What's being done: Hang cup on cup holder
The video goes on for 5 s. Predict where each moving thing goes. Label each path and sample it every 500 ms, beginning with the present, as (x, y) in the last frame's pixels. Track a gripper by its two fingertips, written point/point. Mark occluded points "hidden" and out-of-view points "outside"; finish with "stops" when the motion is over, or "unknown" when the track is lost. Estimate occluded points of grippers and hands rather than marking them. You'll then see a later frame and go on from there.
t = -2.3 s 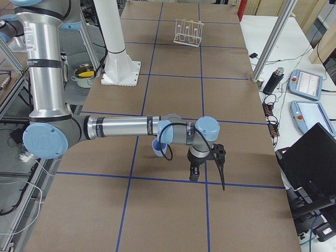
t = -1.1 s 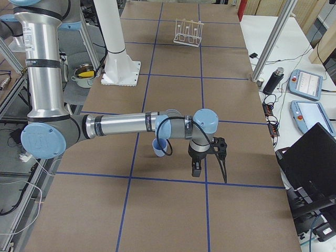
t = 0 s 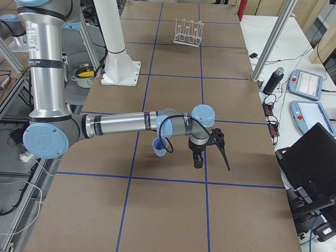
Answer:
robot's left gripper: outside outside outside outside outside outside outside outside outside (201, 8)/(202, 10) (205, 11)/(207, 9)
robot's right gripper: (193, 149)/(197, 165) (180, 144)/(185, 160) (165, 142)/(171, 158) (160, 142)/(166, 157) (158, 142)/(164, 156) (158, 143)/(163, 156) (161, 149)/(162, 150) (166, 132)/(166, 133) (187, 94)/(188, 95) (198, 63)/(198, 64) (193, 45)/(193, 46)

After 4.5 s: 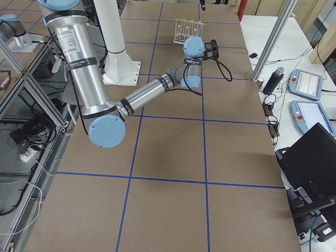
light blue cup: hidden hidden hidden (177, 18) (173, 15) (170, 12) (169, 10) (170, 10) (170, 11) stops
robot's left gripper: (202, 8)/(202, 10) (205, 11)/(207, 9) (200, 10)/(204, 2) (187, 11)/(191, 1) (175, 14)/(179, 3) (174, 13)/(179, 2) (173, 13)/(178, 1) stops
robot's right gripper: (198, 62)/(198, 63) (193, 45)/(193, 46) (187, 33)/(187, 34) (177, 25)/(177, 26) (169, 22)/(169, 23) (168, 19)/(168, 20) (170, 16)/(170, 17) (170, 18)/(171, 19) (169, 19)/(170, 20) stops

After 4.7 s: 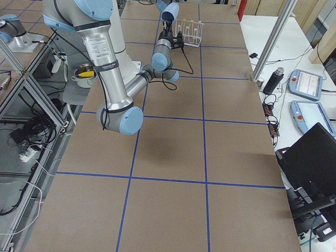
light blue cup: (170, 13) (170, 13) (169, 14) (169, 14) (170, 14) (170, 13) (179, 11) (189, 9) (194, 9) (195, 11) (196, 13)
robot's left gripper: (172, 14)/(177, 2) (171, 15)/(176, 3) (170, 16)/(175, 5) (170, 15)/(174, 6) (169, 15)/(174, 6) (171, 15)/(175, 6) (182, 9)/(186, 0) (192, 7)/outside (196, 1)/outside (196, 0)/(196, 2) (196, 5)/(196, 8)
robot's right gripper: (171, 20)/(171, 21) (170, 21)/(170, 22) (170, 21)/(170, 22) (170, 21)/(170, 22) (168, 16)/(170, 26) (170, 20)/(173, 34) (191, 43)/(194, 59) (217, 81)/(221, 98) (229, 117)/(236, 132) (217, 137)/(224, 151) (204, 140)/(211, 155)

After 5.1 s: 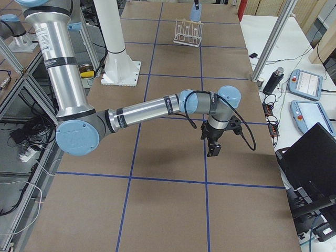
light blue cup: (196, 13) (197, 16) (199, 19) (200, 22) (198, 25) (196, 27) (195, 30) (195, 32) (194, 35) stops
robot's left gripper: (196, 6)/(196, 9) (199, 10)/(199, 14) (200, 13)/(200, 18) (201, 16)/(201, 20) (200, 17)/(200, 21) (198, 20)/(198, 25) (197, 21)/(196, 26) (197, 18)/(196, 24) (198, 7)/(196, 13) outside outside
robot's right gripper: (203, 139)/(209, 155) (203, 137)/(210, 152) (204, 134)/(210, 149) (204, 133)/(210, 149) (204, 133)/(210, 149) (204, 133)/(210, 149) (203, 134)/(209, 150) (202, 135)/(208, 151) (199, 137)/(205, 153) (197, 139)/(202, 156) (191, 148)/(194, 165)

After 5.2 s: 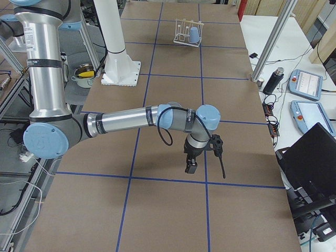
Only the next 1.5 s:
robot's right gripper: (186, 152)/(188, 170) (182, 156)/(183, 174) (182, 159)/(183, 177) (184, 161)/(185, 180)

